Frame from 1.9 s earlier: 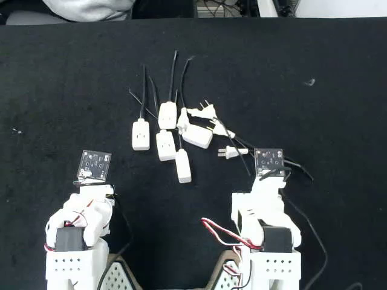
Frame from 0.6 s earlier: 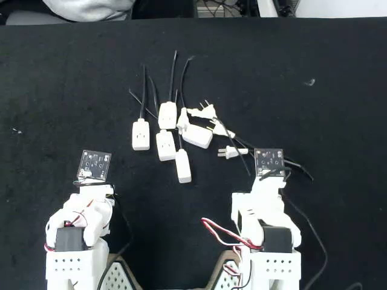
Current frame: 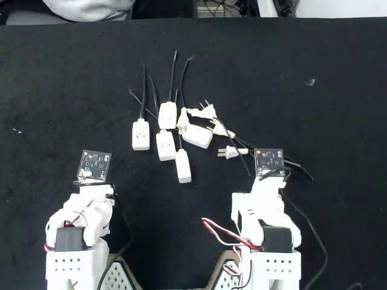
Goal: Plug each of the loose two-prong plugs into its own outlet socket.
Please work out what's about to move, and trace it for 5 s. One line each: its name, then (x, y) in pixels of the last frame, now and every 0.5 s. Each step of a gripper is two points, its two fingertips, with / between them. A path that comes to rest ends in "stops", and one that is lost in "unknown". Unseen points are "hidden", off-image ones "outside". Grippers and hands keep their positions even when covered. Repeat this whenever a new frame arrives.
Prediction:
left gripper: (94, 196)/(102, 198) (94, 196)/(102, 198) (94, 196)/(102, 198) (94, 196)/(102, 198) (94, 196)/(102, 198) (82, 177)/(94, 176) (68, 152)/(84, 149) (47, 118)/(79, 111) (100, 123)/(122, 123) (114, 126)/(135, 125) (129, 128)/(148, 126)
right gripper: (257, 193)/(265, 193) (257, 193)/(265, 193) (257, 193)/(265, 193) (257, 193)/(265, 193) (257, 193)/(265, 193) (257, 184)/(265, 184) (256, 173)/(266, 173) (250, 138)/(261, 135) (298, 135)/(319, 132) (266, 133)/(287, 130) (235, 131)/(256, 128)

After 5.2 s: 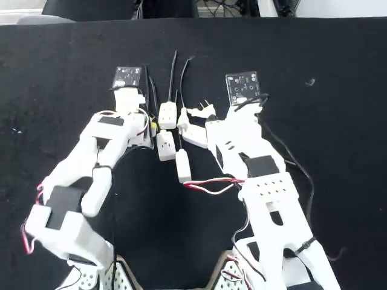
white outlet socket with black cord: (141, 134) (127, 150) (114, 167) (102, 181) (101, 189) stops
white outlet socket with black cord: (167, 115) (167, 115) (167, 115) (167, 115) (167, 115) (167, 115) (167, 115) (165, 114) (161, 112) stops
white outlet socket with black cord: (166, 145) (166, 145) (166, 145) (166, 145) (166, 145) (166, 145) (166, 145) hidden (170, 139) stops
white two-prong plug with black cord: (209, 112) (209, 112) (209, 112) (209, 112) (209, 112) (209, 112) (209, 112) (211, 111) (213, 108) (215, 107) (216, 106)
left gripper: (134, 129)/(154, 127) (123, 143)/(138, 142) (113, 158)/(123, 158) (102, 168)/(109, 170) (90, 163)/(99, 166) (72, 157)/(84, 156) (70, 157)/(81, 154) (71, 158)/(82, 155) (72, 158)/(83, 155) stops
right gripper: (223, 130)/(243, 127) (223, 131)/(243, 128) (223, 132)/(243, 128) (223, 132)/(243, 129) (222, 133)/(242, 129) (205, 141)/(224, 135) (179, 160)/(196, 151) (179, 159)/(195, 151) (192, 145)/(205, 138) (194, 144)/(206, 137) (197, 143)/(208, 136)

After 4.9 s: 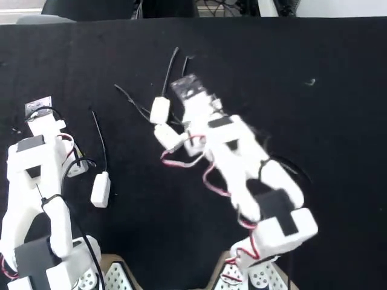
white outlet socket with black cord: (101, 189) (112, 193) (124, 198) (135, 202) (144, 197) (149, 191) (148, 181) (148, 177) hidden (157, 199) (158, 202)
white two-prong plug with black cord: (216, 106) hidden hidden hidden hidden hidden (224, 98) stops
left gripper: (72, 158)/(83, 155) (86, 160)/(96, 158) (101, 162)/(108, 161) (115, 163)/(121, 164) (131, 181)/(138, 185) (140, 189)/(150, 195) (140, 181)/(154, 190) (140, 178)/(157, 188) (147, 183)/(161, 195) (151, 194)/(162, 210) (143, 201)/(151, 218)
right gripper: (195, 143)/(207, 137) (201, 142)/(213, 136) (207, 142)/(220, 136) (213, 141)/(227, 135) (217, 139)/(230, 134) (222, 138)/(235, 134) (229, 138)/(243, 135) stops

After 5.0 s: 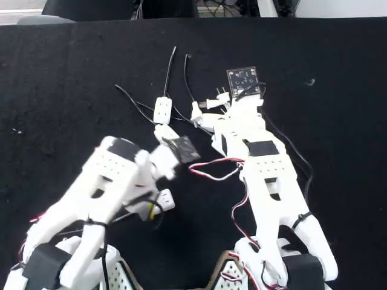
white outlet socket with black cord: (158, 202) (158, 202) (174, 207) (174, 207) (177, 201) (179, 196) stops
left gripper: (143, 201)/(151, 218) (132, 190)/(142, 197) (151, 188)/(160, 193) (149, 199)/(155, 208) (161, 196)/(168, 210) (160, 196)/(167, 209) (137, 185)/(148, 192) (123, 177)/(137, 180) (126, 178)/(140, 181) stops
right gripper: (232, 138)/(246, 135) (232, 138)/(246, 135) (232, 138)/(246, 135) (236, 137)/(250, 135) (279, 118)/(294, 118) (271, 150)/(286, 149) (267, 164)/(282, 161) (263, 159)/(279, 151) (254, 150)/(268, 139) (244, 148)/(255, 136) (243, 146)/(252, 135)

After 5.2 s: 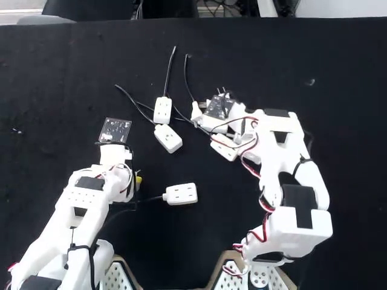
white two-prong plug with black cord: (241, 139) (239, 138) (253, 132) (237, 161) (225, 179) (224, 179) (222, 180) (222, 179) (222, 179) (222, 178) (221, 184)
right gripper: (242, 146)/(251, 135) (244, 143)/(248, 137) (256, 139)/(261, 133) (240, 167)/(245, 160) (229, 187)/(234, 179) (234, 189)/(241, 179) (229, 190)/(237, 178) (227, 189)/(235, 176) (228, 187)/(235, 176) (228, 185)/(233, 177) (227, 190)/(231, 183)

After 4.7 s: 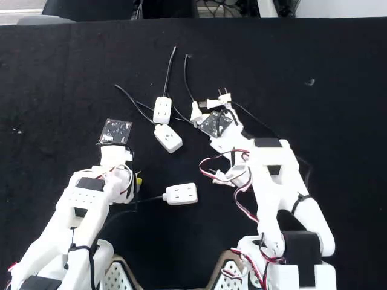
white two-prong plug with black cord: (222, 178) (220, 188) (220, 188) (220, 188) (219, 188) (216, 184) (202, 165) (189, 146) (176, 131) (166, 136) (157, 141)
left gripper: (126, 179)/(140, 182) (126, 179)/(140, 182) (126, 179)/(140, 182) (126, 179)/(140, 182) (126, 179)/(140, 182) (124, 177)/(139, 180) (114, 168)/(130, 170) (104, 158)/(122, 159) (96, 150)/(115, 149) (96, 142)/(118, 140) (97, 135)/(120, 132)
right gripper: (228, 184)/(232, 178) (226, 195)/(230, 187) (226, 194)/(229, 186) (225, 193)/(229, 186) (225, 193)/(228, 186) (221, 189)/(225, 182) (207, 171)/(211, 165) (192, 154)/(197, 147) (179, 141)/(184, 135) (170, 146)/(175, 139) (161, 151)/(166, 144)

